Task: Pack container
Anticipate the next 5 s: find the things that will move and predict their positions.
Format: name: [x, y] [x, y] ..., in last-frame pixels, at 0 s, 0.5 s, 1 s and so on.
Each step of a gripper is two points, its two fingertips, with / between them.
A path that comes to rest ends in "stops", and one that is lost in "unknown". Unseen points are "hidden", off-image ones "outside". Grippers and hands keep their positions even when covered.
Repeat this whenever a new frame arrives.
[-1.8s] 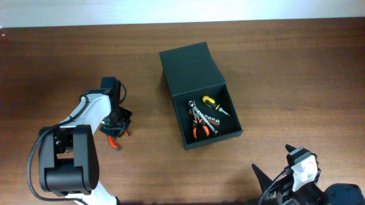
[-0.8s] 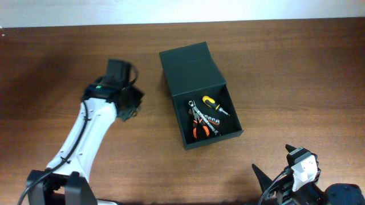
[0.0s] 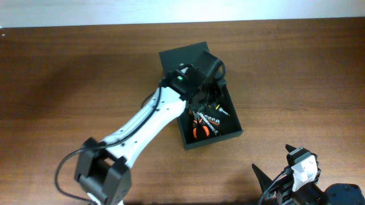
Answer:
robot's left gripper: [213, 98]/[214, 97] [211, 117]/[212, 117] [206, 123]/[215, 119] [198, 117]/[224, 105] [157, 94]/[187, 79] [137, 102]/[169, 86] [129, 115]/[162, 101] [128, 109]/[159, 93] [116, 77]/[118, 75] [127, 69]/[127, 69] [144, 82]/[144, 82]
robot's right gripper: [254, 165]/[284, 147] [254, 165]/[284, 147] [254, 165]/[284, 147] [254, 165]/[284, 147] [254, 165]/[284, 147] [254, 165]/[284, 147] [248, 171]/[275, 149] [239, 136]/[267, 120] [224, 60]/[249, 46] [254, 55]/[254, 55] [247, 69]/[247, 69]

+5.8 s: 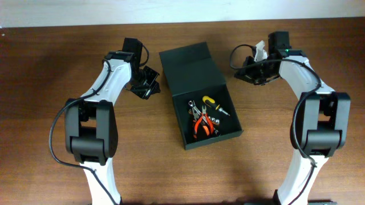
red-handled pliers: [204, 121] [203, 121] [203, 120] [203, 119] [199, 112] [193, 114] [188, 118] hidden hidden hidden hidden
dark green box with hinged lid: [200, 96] [200, 95] [199, 94] [198, 93] [195, 76] [194, 76] [194, 82] [193, 90] [192, 102] [191, 113] [190, 116]
yellow and black screwdriver: [215, 105] [215, 105] [214, 104] [213, 103] [208, 100] [204, 105] [200, 112] hidden hidden hidden hidden
orange and black pliers: [200, 125] [199, 124] [199, 123] [199, 122] [195, 114] [190, 115] [184, 119] hidden hidden hidden hidden
silver wrench: [204, 118] [204, 117] [204, 117] [204, 116] [200, 108] [196, 110] [191, 114] hidden hidden hidden hidden
socket set on rail: [205, 117] [205, 117] [205, 116] [204, 115] [200, 107] [197, 110] [193, 114] hidden hidden hidden hidden
robot's left gripper: [159, 91]/[159, 91] [165, 90]/[165, 90] [168, 88]/[168, 88] [167, 84]/[167, 84] [166, 67]/[166, 67] [167, 65]/[167, 65] [169, 64]/[169, 64] [166, 76]/[166, 76] [159, 78]/[159, 78] [144, 90]/[168, 81] [132, 81]/[160, 75]
robot's right gripper: [236, 75]/[236, 75] [222, 76]/[222, 76] [218, 74]/[218, 74] [216, 72]/[216, 72] [214, 61]/[214, 61] [215, 64]/[215, 64] [217, 60]/[217, 60] [220, 73]/[220, 73] [225, 85]/[225, 85] [219, 89]/[239, 88] [234, 102]/[258, 94]

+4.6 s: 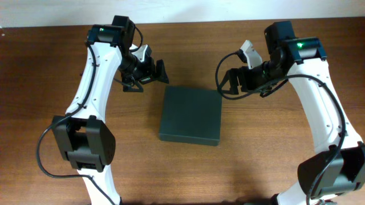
robot's left gripper: [144, 90]/[168, 82] [122, 78]/[153, 74] [90, 118]/[128, 118] [104, 155]/[135, 156] [103, 141]/[134, 139] [94, 145]/[126, 140] [84, 149]/[117, 144] [96, 150]/[127, 150] stops
robot's right gripper: [219, 91]/[240, 90] [244, 110]/[271, 96] [262, 160]/[294, 138] [258, 172]/[289, 151] stops

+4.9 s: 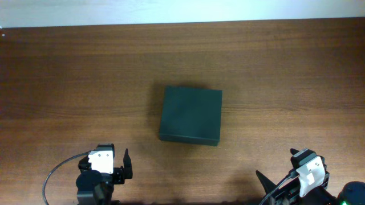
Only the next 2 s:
robot's right gripper: [258, 172]/[289, 151] [255, 160]/[286, 142] [245, 152]/[272, 140] stops

